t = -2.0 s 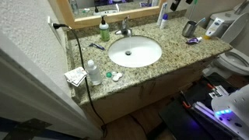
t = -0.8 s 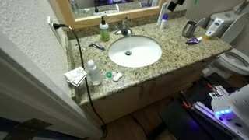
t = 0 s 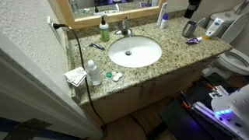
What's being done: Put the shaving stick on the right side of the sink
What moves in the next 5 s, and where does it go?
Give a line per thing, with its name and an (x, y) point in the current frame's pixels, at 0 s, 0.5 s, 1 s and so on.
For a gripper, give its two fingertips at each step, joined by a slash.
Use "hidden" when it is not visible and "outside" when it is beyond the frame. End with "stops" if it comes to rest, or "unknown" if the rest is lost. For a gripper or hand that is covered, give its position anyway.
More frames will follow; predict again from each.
gripper: (192, 9)/(187, 16) outside/(170, 1) (161, 12)/(154, 18) (150, 20)/(142, 25) (146, 13)/(138, 19) (144, 10)/(136, 17) (144, 24)/(137, 31) (138, 24)/(132, 30) (142, 28)/(139, 35) stops

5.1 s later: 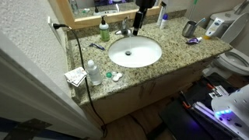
purple razor: (97, 46) (97, 46) (97, 46) (97, 46) (97, 46) (97, 46) (97, 46) (98, 46) (101, 46) (113, 48) (126, 53)
gripper: (138, 27)/(134, 34) (125, 33)/(119, 41) (123, 39)/(118, 47) (112, 41)/(105, 48) (110, 44)/(103, 51) (104, 45)/(97, 52) (100, 45)/(96, 50) (99, 46)/(97, 47) (102, 46)/(101, 47) (112, 47)/(111, 49) (129, 54)/(127, 55)

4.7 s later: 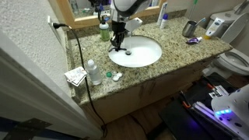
purple razor: (117, 49) (131, 54) (135, 54) (140, 53) (141, 50) (140, 47) (138, 44) (136, 43) (134, 42) stops
gripper: (118, 50)/(117, 51) (132, 55)/(131, 55) (145, 56)/(144, 56) (146, 56)/(145, 56) (142, 44)/(141, 44) (141, 45)/(140, 44) (139, 45)/(138, 45) (134, 42)/(133, 42) (134, 43)/(133, 42) (134, 43)/(133, 43) (135, 41)/(133, 40)

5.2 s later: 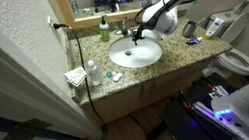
purple razor: (134, 40) (133, 40) (133, 41) (129, 42) (123, 41) (116, 47) (112, 50) (110, 51) (108, 53) (107, 54) (106, 56)
gripper: (135, 41)/(133, 40) (134, 41)/(133, 40) (134, 41)/(133, 40) (129, 43)/(128, 42) (123, 41)/(121, 41) (117, 47)/(115, 47) (113, 50)/(112, 50) (110, 52)/(108, 52) (114, 56)/(113, 56) (111, 55)/(109, 55) (102, 55)/(100, 55)

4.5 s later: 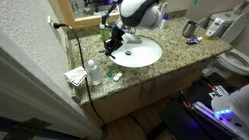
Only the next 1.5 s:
purple razor: (107, 54) (106, 56) (104, 58) (102, 60)
gripper: (109, 55)/(107, 55) (102, 55)/(100, 55) (101, 59)/(100, 60) (104, 60)/(100, 61)

